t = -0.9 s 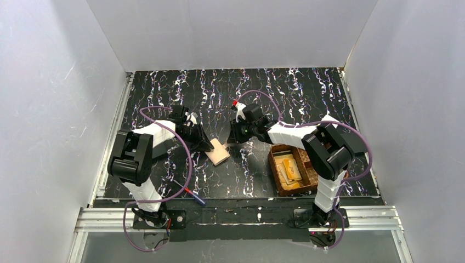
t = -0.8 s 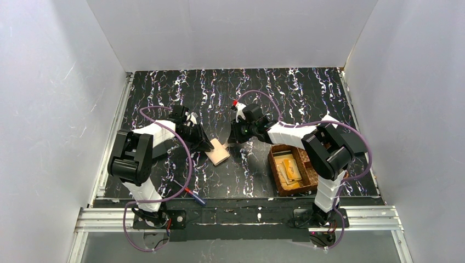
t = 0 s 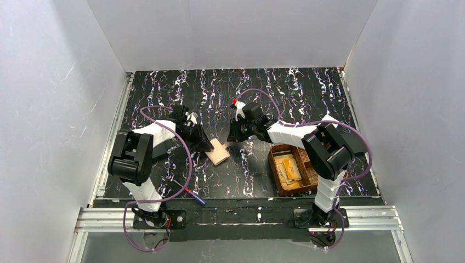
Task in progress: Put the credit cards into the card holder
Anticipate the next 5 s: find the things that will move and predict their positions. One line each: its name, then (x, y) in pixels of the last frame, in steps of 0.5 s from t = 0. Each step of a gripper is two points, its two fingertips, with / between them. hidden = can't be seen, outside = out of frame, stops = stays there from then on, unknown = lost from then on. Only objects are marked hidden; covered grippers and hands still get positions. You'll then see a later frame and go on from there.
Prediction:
robot's right gripper: (228, 139)/(229, 139) (229, 139)/(229, 138) (224, 140)/(224, 140) (219, 147)/(219, 147) stops

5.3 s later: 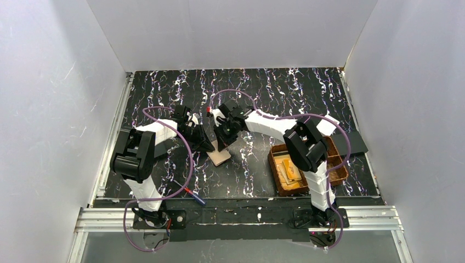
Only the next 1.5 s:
robot's left gripper: (213, 151)/(214, 149) (213, 151)/(214, 149) (204, 140)/(209, 137) (172, 95)/(189, 97)
robot's right gripper: (219, 151)/(219, 151) (220, 153)/(220, 153) (217, 143)/(226, 139) (279, 81)/(304, 72)

